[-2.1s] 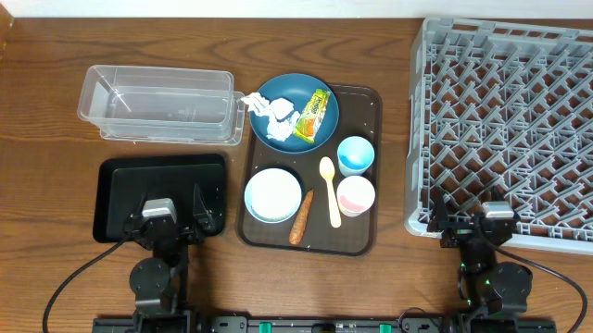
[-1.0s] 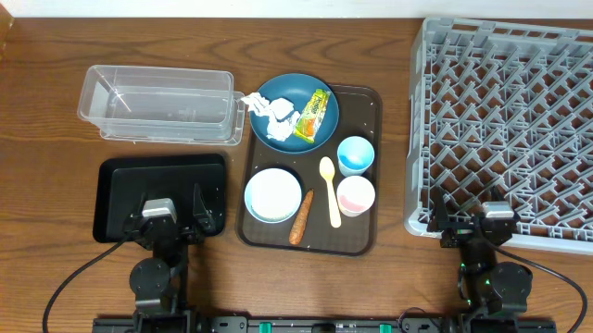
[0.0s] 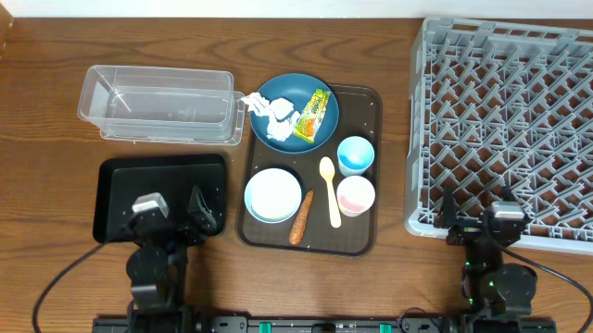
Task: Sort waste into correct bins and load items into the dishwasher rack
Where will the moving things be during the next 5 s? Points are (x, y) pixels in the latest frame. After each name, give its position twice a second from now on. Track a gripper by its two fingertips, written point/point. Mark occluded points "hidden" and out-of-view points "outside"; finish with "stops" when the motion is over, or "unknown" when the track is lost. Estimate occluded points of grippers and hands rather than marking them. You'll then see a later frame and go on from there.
small crumpled white tissue: (282, 127) (282, 127) (282, 127) (282, 127) (282, 127) hidden hidden hidden hidden hidden (182, 119)
robot's left gripper: (150, 198)/(195, 187) (150, 155)/(198, 144) (164, 156)/(210, 148) (215, 90)/(259, 93) (261, 108)/(299, 112) (273, 122)/(302, 126) (290, 129)/(291, 129) (261, 85)/(262, 85) (170, 81)/(191, 77) (227, 88)/(248, 83) (271, 108)/(293, 102)
robot's right gripper: (450, 183)/(504, 186) (455, 146)/(512, 146) (443, 135)/(495, 134) stops

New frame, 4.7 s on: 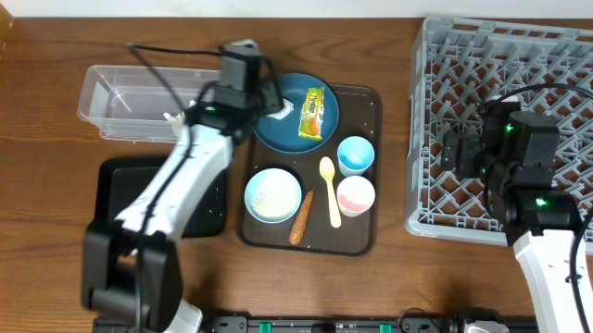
robot's left gripper: (257, 92)/(281, 87) (271, 114)/(293, 108) (266, 115)/(282, 110) (273, 112)/(274, 112) (278, 101)/(279, 101) (267, 115)/(285, 112) (269, 116)/(281, 113) (273, 116)/(274, 116) (261, 105)/(262, 105) (190, 92)/(192, 91) (204, 96)/(223, 91)

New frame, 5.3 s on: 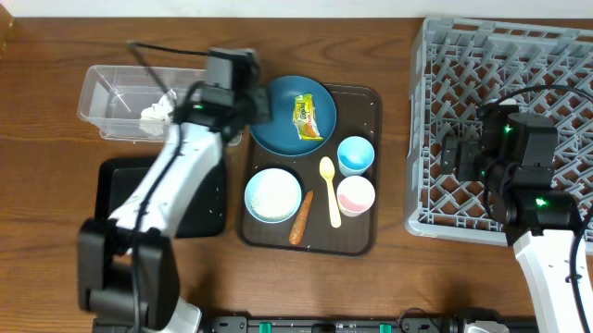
yellow snack wrapper: (307, 117) (307, 117) (309, 119) (308, 120) (267, 95) (213, 67) (203, 100) stops
robot's left gripper: (258, 100)/(276, 100) (289, 124)/(308, 124) (293, 134)/(306, 132) (302, 132)/(303, 132) (274, 108)/(275, 108) (169, 93)/(170, 93) (153, 111)/(189, 103) (222, 96)/(262, 98) (308, 126)/(344, 140) (325, 145)/(351, 156) (338, 155)/(342, 156)

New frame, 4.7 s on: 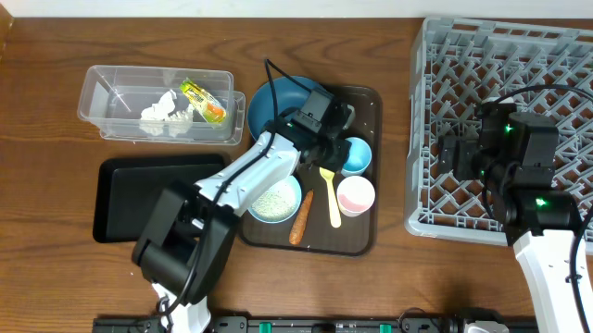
light blue cup: (353, 156) (347, 160) (327, 115) (326, 96) (346, 109) (351, 111) (352, 109) (352, 107) (352, 106) (374, 101) (411, 93)
robot's left gripper: (332, 150)/(347, 157) (336, 150)/(338, 151) (296, 77)/(297, 77) (321, 95)/(321, 95) (338, 105)/(338, 106) (342, 109)/(342, 109) (343, 104)/(343, 104) (343, 103)/(343, 104) (343, 103)/(343, 103) (332, 109)/(337, 108) (262, 130)/(272, 129)
robot's right gripper: (440, 139)/(491, 137) (446, 137)/(498, 138) (407, 124)/(449, 113) (363, 135)/(377, 97) (352, 136)/(362, 89) (344, 135)/(350, 95) (344, 133)/(350, 98) (343, 135)/(351, 93) (346, 128)/(352, 97) (347, 122)/(356, 100) (369, 113)/(389, 104)

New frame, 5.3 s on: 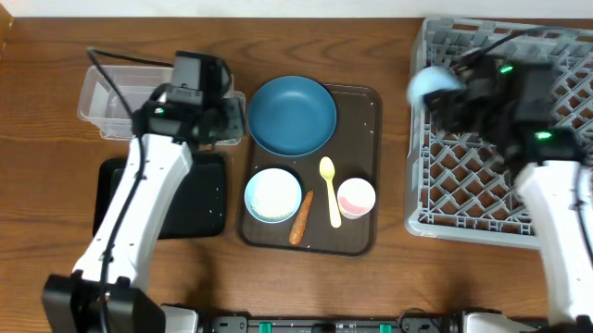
light blue cup: (434, 89) (537, 96) hidden (591, 190) (589, 196) (589, 194) hidden hidden hidden hidden hidden
pink cup: (356, 198) (356, 198) (356, 198) (356, 198) (356, 198) (356, 198) (356, 198) (356, 198) (353, 196) (336, 167) (306, 89)
robot's left gripper: (223, 119)/(234, 117) (215, 119)/(226, 117) (215, 119)/(226, 118) (215, 119)/(226, 118) (214, 120)/(226, 118) (220, 121)/(238, 119) (278, 142)/(300, 145) (323, 178)/(343, 186) (336, 191)/(345, 195) (322, 159)/(323, 159) (296, 84)/(296, 84)
robot's right gripper: (436, 95)/(463, 95) (583, 126)/outside outside outside (585, 168)/outside (556, 100)/outside (454, 89)/(500, 98) (450, 89)/(497, 98) (450, 89)/(498, 98) (457, 90)/(506, 99) (401, 96)/(430, 88)

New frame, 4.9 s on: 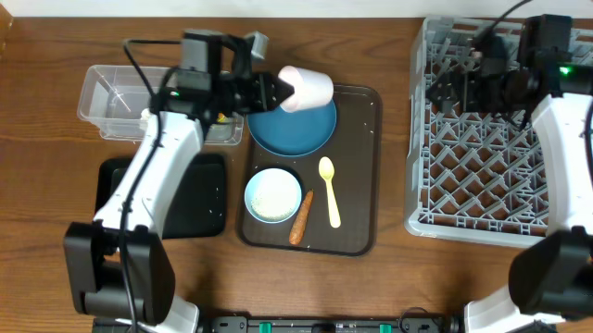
pink cup: (305, 89) (310, 92) (310, 92) (310, 92) (310, 92) (309, 91) (317, 91) (376, 101) (508, 117) (568, 137) (580, 161)
robot's left gripper: (293, 86)/(293, 86) (302, 90)/(302, 90) (302, 91)/(302, 91) (302, 91)/(302, 91) (302, 91)/(302, 91) (301, 91)/(302, 91) (295, 97)/(299, 95) (236, 133)/(251, 130) (212, 123)/(227, 121) stops
robot's right gripper: (419, 94)/(457, 92) (353, 111)/(352, 77) (325, 123)/(314, 80) (312, 117)/(304, 78) (307, 114)/(301, 82) (307, 110)/(303, 84) (307, 105)/(309, 86) (368, 110)/(386, 102) (510, 102)/(541, 107) (577, 136)/outside (575, 152)/outside

